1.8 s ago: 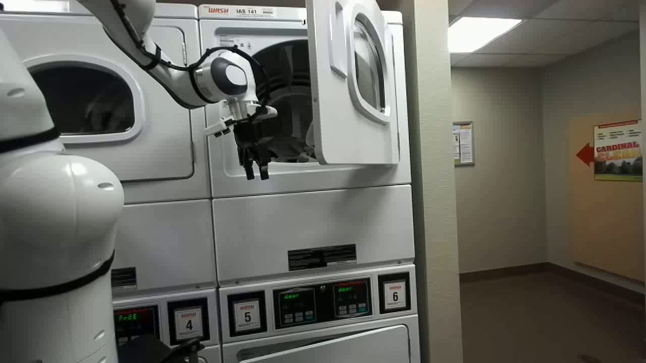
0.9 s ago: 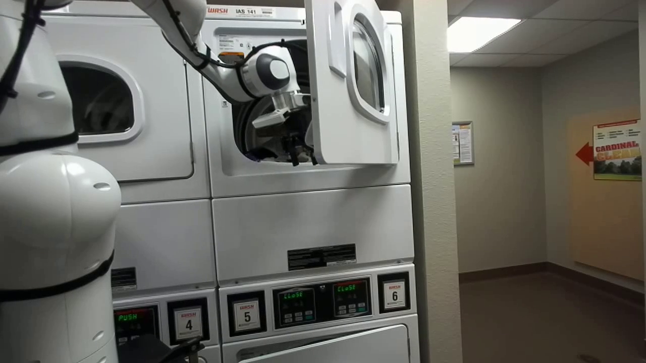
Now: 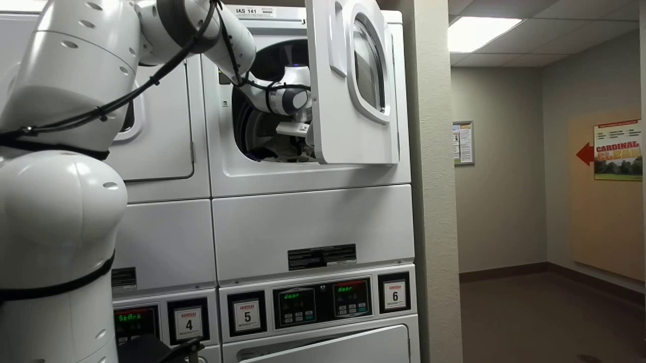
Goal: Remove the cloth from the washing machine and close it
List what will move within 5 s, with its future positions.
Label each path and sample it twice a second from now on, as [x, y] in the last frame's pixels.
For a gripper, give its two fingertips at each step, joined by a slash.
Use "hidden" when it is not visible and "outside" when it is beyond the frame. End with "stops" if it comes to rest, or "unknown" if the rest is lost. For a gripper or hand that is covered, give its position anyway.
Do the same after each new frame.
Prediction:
beige cloth: [295, 156] [295, 156] [295, 156] [294, 155] [295, 151] [297, 149] [295, 146] [294, 148] [294, 176] [296, 218] [303, 284]
white washing machine door with window: [353, 78] [353, 78] [353, 78] [353, 78] [353, 78] [355, 77] [358, 77] [361, 77] [363, 77] [368, 77] [371, 77]
gripper: [320, 158]/[301, 155] [314, 178]/[298, 175] [311, 179]/[306, 178] [313, 174]/[312, 173] [313, 147]/[312, 147] [304, 136]/[303, 136] [294, 121]/[292, 121] [288, 142]/[285, 142] [279, 192]/[275, 193] [271, 224]/[267, 225] [284, 256]/[281, 257]

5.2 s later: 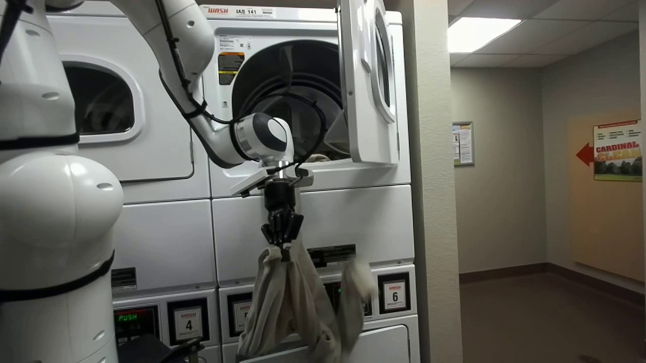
beige cloth: [301, 312] [309, 322] [327, 318] [329, 318] [329, 319] [337, 321] [347, 324] hidden hidden hidden hidden
gripper: [286, 260]/[284, 261] [312, 260]/[310, 260] [325, 255]/[324, 255] [319, 259]/[319, 259] [327, 260]/[327, 260] [338, 249]/[338, 248] [349, 238]/[349, 237] [340, 237]/[336, 233] [342, 217]/[334, 214] [323, 183]/[310, 184] [296, 141]/[284, 153]

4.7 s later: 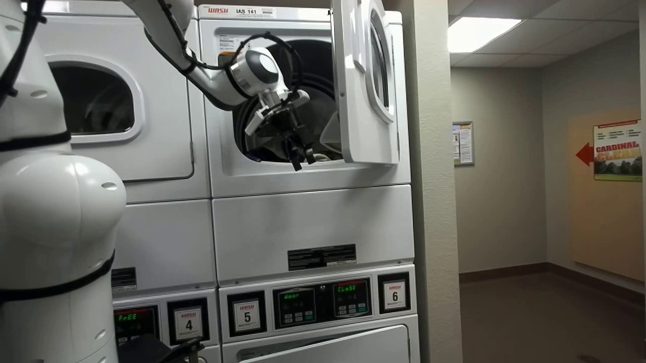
white washing machine door with window: [365, 77] [362, 77] [358, 77] [354, 78] [352, 78] stops
gripper: [312, 163]/[299, 169] [282, 125]/[271, 141] [285, 92]/[277, 114] [286, 61]/[280, 86] [302, 37]/[294, 65] [309, 24]/[298, 50] [312, 30]/[299, 53] [284, 61]/[269, 75] [281, 64]/[267, 78] [262, 19]/[249, 42] outside/[247, 1]

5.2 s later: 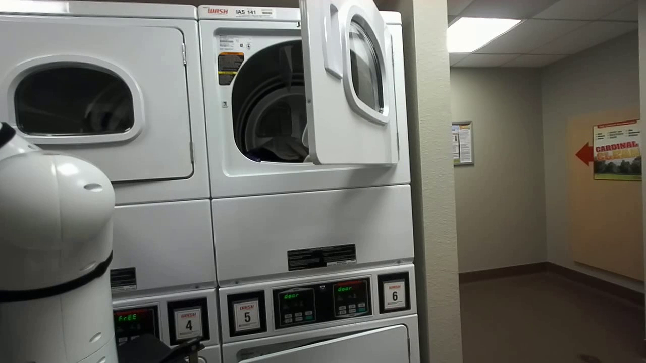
white washing machine door with window: [349, 78] [349, 78] [349, 78] [341, 79] [324, 84] [307, 90] [307, 95] stops
gripper: outside outside outside outside [262, 16]/[228, 5] [240, 66]/[212, 50] [237, 86]/[214, 70] [238, 90]/[215, 76] [228, 98]/[213, 77] [227, 102]/[215, 79] [244, 72]/[229, 52]

